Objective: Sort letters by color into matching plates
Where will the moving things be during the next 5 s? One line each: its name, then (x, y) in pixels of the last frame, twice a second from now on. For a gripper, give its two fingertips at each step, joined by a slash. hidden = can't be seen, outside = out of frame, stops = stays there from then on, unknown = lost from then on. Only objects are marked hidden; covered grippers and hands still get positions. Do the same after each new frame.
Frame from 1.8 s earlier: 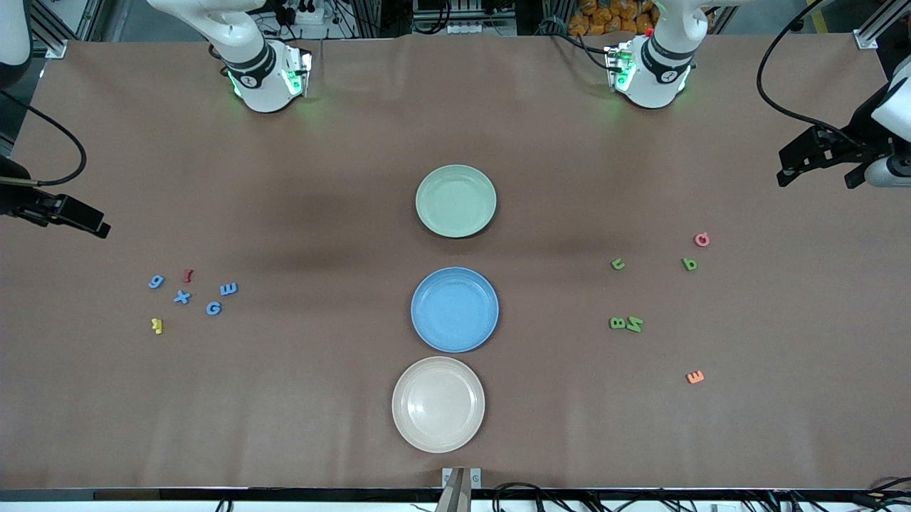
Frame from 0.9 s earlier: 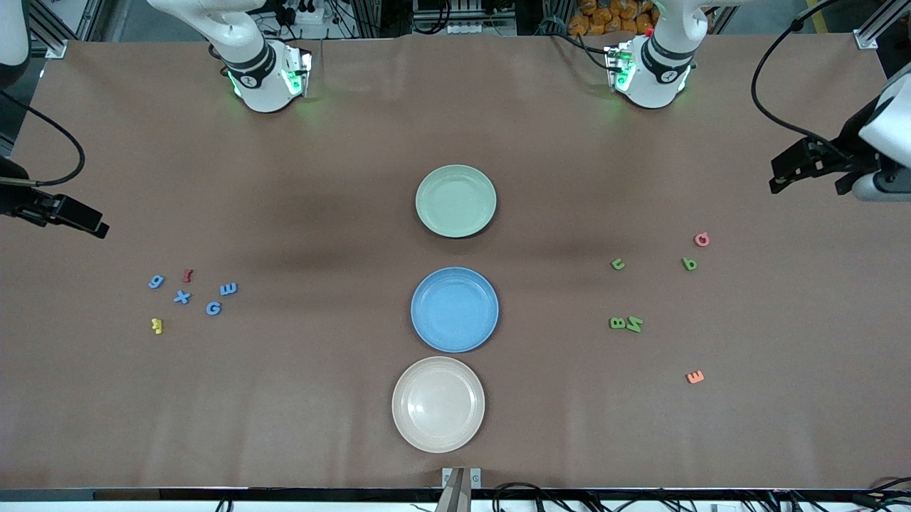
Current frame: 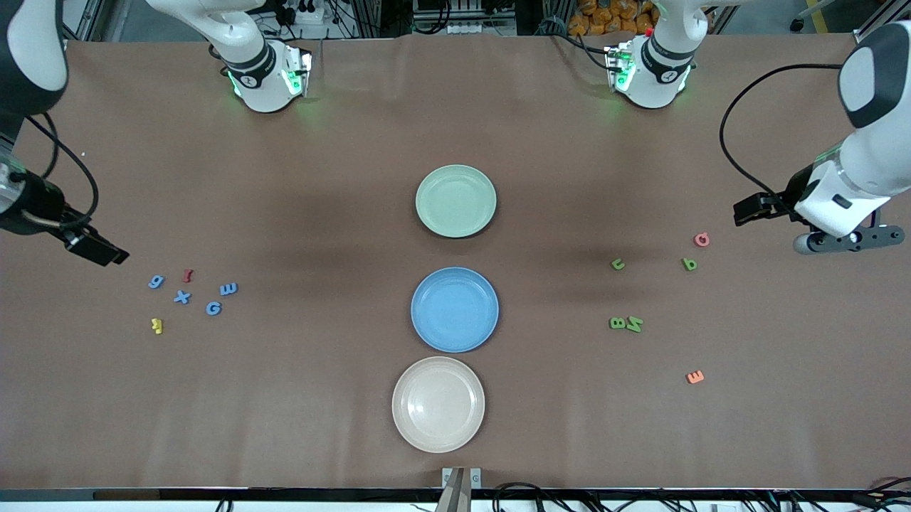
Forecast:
robot's left gripper: (738, 222)/(788, 217) (734, 237)/(780, 229) (726, 243)/(769, 234) (709, 261)/(748, 248) (697, 263)/(735, 250) (684, 259)/(720, 247) (678, 269)/(709, 253) (674, 276)/(704, 260) stops
robot's right gripper: (89, 225)/(123, 257) (141, 245)/(156, 286) (161, 254)/(170, 294) (185, 261)/(189, 298) (203, 262)/(207, 297) (209, 268)/(213, 303) (215, 275)/(219, 309) (221, 276)/(225, 309) (226, 276)/(232, 306) (229, 288)/(231, 299) (228, 289)/(231, 299)

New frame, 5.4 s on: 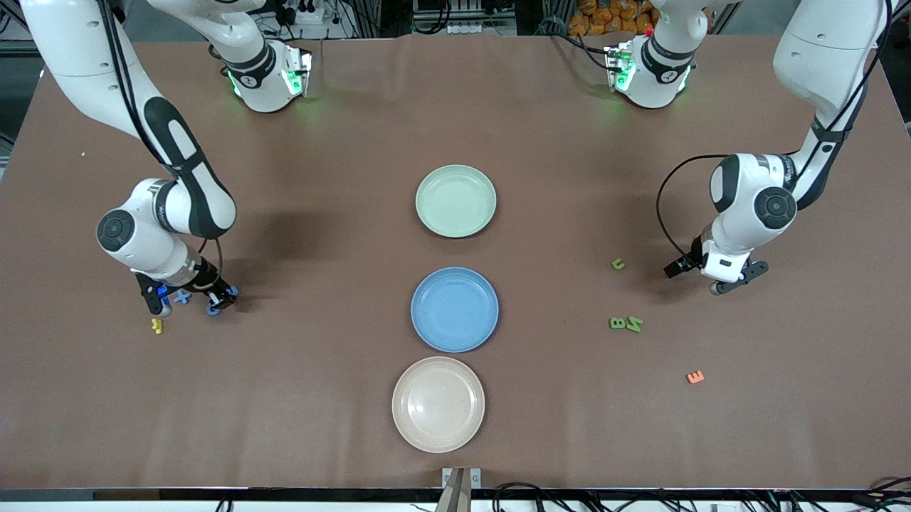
blue letter E: (231, 292) (233, 292) (238, 294) (252, 300) (274, 306) hidden hidden hidden hidden hidden (468, 302)
robot's left gripper: (671, 275)/(701, 259) (673, 274)/(700, 258) (663, 271)/(692, 257) (666, 271)/(696, 258) (668, 272)/(699, 260) (674, 273)/(699, 263) (684, 273)/(695, 268) (679, 274)/(691, 269) (685, 277)/(695, 274) (666, 283)/(675, 279) (612, 276)/(622, 271)
robot's right gripper: (227, 290)/(232, 299) (229, 291)/(234, 300) (232, 292)/(238, 301) (242, 298)/(248, 307) (267, 306)/(275, 314) (320, 309)/(329, 317) (373, 310)/(382, 317) (418, 306)/(428, 312) (456, 300)/(466, 305) (458, 287)/(485, 299) (440, 293)/(474, 305)

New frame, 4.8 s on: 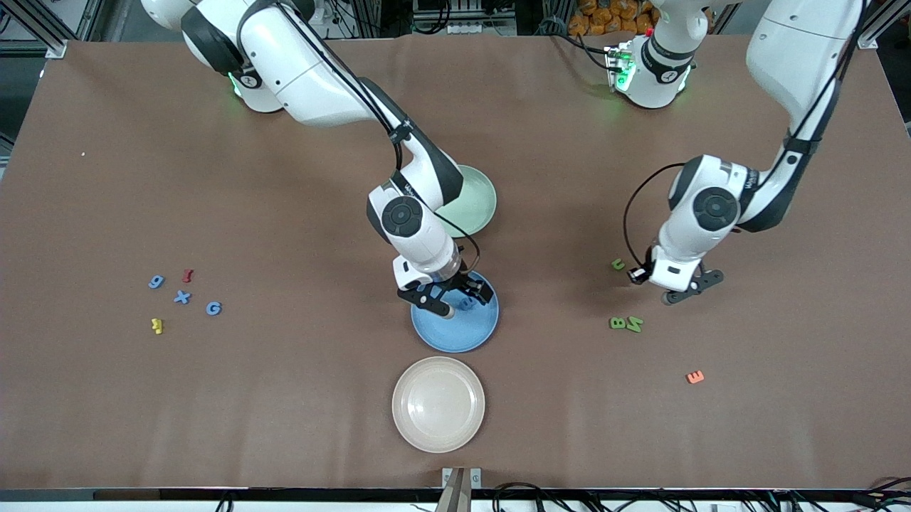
robot's left gripper: (640, 282)/(649, 277) (577, 263)/(587, 258) (526, 238)/(536, 233) (483, 216)/(493, 211) (455, 206)/(473, 197) (487, 235)/(517, 214) (540, 262)/(571, 242) (567, 268)/(597, 248) (587, 266)/(617, 247) (604, 271)/(632, 250) (605, 276)/(632, 256)
robot's right gripper: (453, 288)/(485, 301) (415, 302)/(450, 313) (346, 317)/(385, 324) (258, 328)/(299, 334) (167, 305)/(209, 307) (133, 291)/(175, 294) (162, 292)/(200, 295) (177, 296)/(214, 299) (194, 304)/(229, 307) (199, 304)/(231, 307) (207, 307)/(225, 308)

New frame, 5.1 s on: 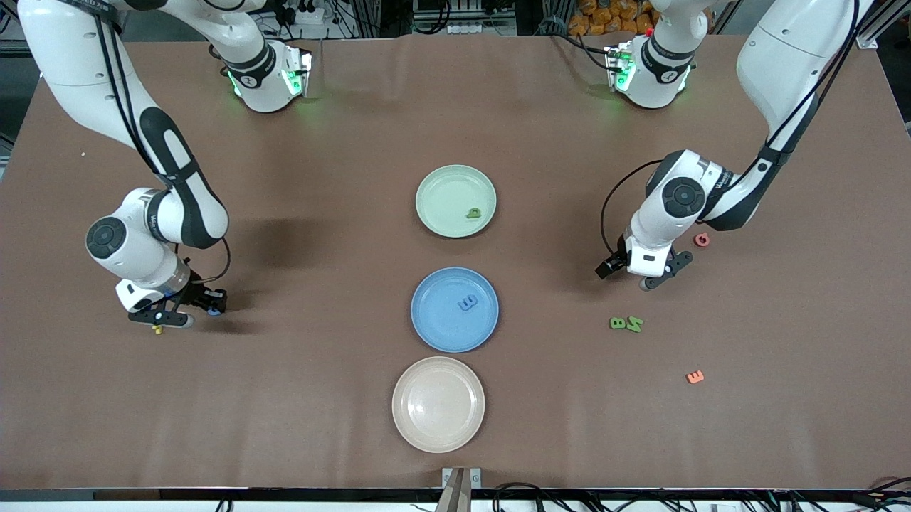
blue letter G: (214, 307) (215, 309) (228, 315) (275, 318) (348, 315) (403, 313) hidden (443, 313) stops
robot's left gripper: (604, 275)/(631, 256) (602, 275)/(629, 255) (600, 274)/(628, 255) (602, 276)/(626, 260) (609, 275)/(617, 269) (606, 275)/(614, 269) (573, 251)/(581, 245) (555, 227)/(563, 221) (531, 207)/(539, 201) (489, 203)/(498, 197) (479, 216)/(495, 203)
robot's right gripper: (209, 307)/(222, 308) (211, 308)/(224, 309) (217, 312)/(231, 313) (265, 316)/(278, 318) (344, 314)/(357, 316) (411, 312)/(425, 312) (434, 307)/(448, 308) (422, 306)/(458, 308) (375, 324)/(413, 325) (296, 342)/(337, 341) (205, 331)/(244, 328)

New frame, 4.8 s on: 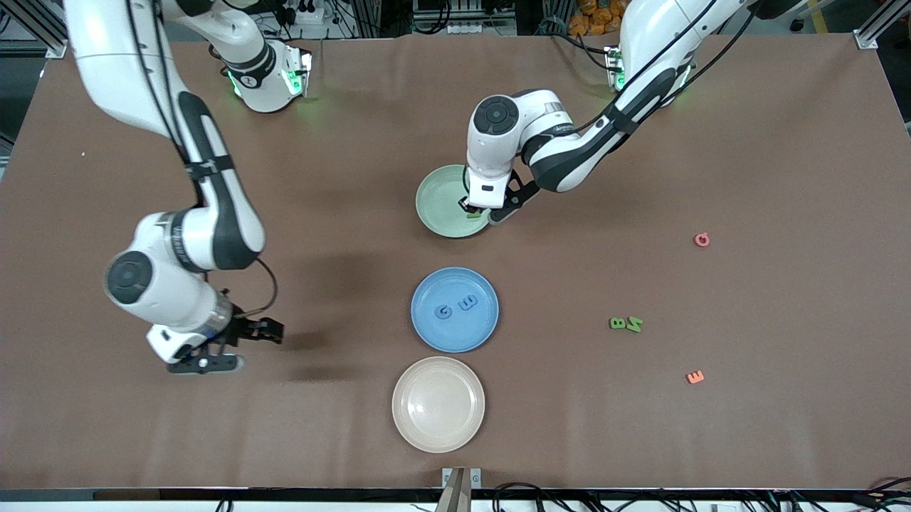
blue letter X: hidden hidden hidden hidden (182, 297) (182, 297) (182, 297) (182, 297) (182, 297) (185, 301) (200, 314)
robot's left gripper: (479, 210)/(488, 203) (485, 228)/(509, 207) (541, 280)/(559, 248) (589, 310)/(598, 274) (620, 334)/(620, 295) (626, 342)/(622, 304) (622, 340)/(618, 303) (620, 344)/(616, 307) (621, 347)/(617, 310) (617, 345)/(614, 317) (615, 339)/(614, 325)
robot's right gripper: (240, 342)/(280, 340) (177, 315)/(215, 315) (148, 291)/(184, 296) (150, 290)/(184, 296) (157, 291)/(191, 297) (165, 290)/(197, 297) (170, 290)/(197, 295) (173, 292)/(194, 296) (176, 294)/(191, 297) (179, 296)/(191, 299) (188, 310)/(201, 312)

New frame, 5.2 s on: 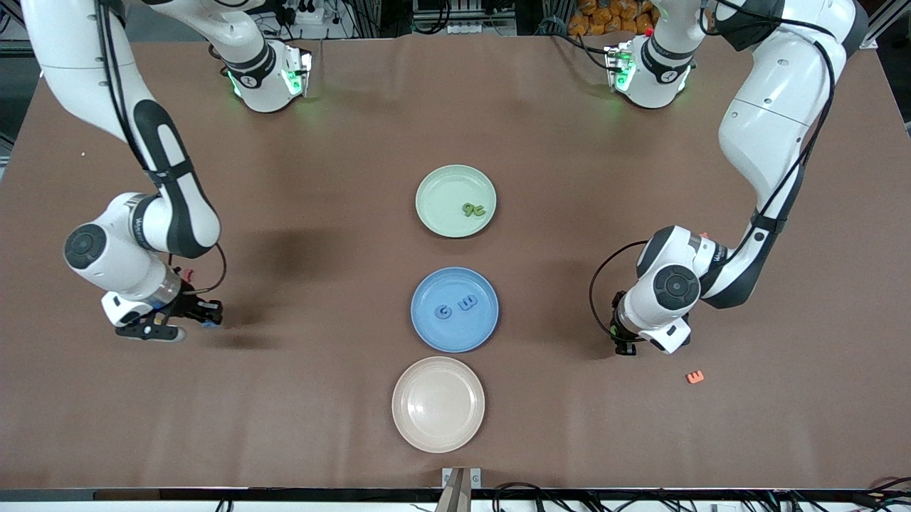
blue letter X: (209, 321) (270, 331) (357, 321) (419, 311) (448, 309) (455, 314) stops
green letter B: (616, 327) hidden hidden hidden hidden hidden hidden hidden hidden hidden (455, 191)
robot's left gripper: (615, 339)/(614, 325) (612, 340)/(611, 328) (592, 327)/(591, 315) (569, 301)/(569, 290) (565, 293)/(565, 281) (557, 287)/(557, 275) (534, 272)/(536, 260) (483, 231)/(487, 220) (449, 193)/(456, 181) (459, 221)/(473, 189) (533, 291)/(542, 255)
robot's right gripper: (204, 319)/(217, 320) (268, 330)/(282, 330) (349, 321)/(363, 321) (406, 318)/(420, 318) (434, 311)/(448, 310) (430, 309)/(462, 307) (372, 330)/(411, 325) (274, 340)/(315, 333) (183, 327)/(223, 324) (131, 301)/(170, 305) (120, 286)/(152, 303)

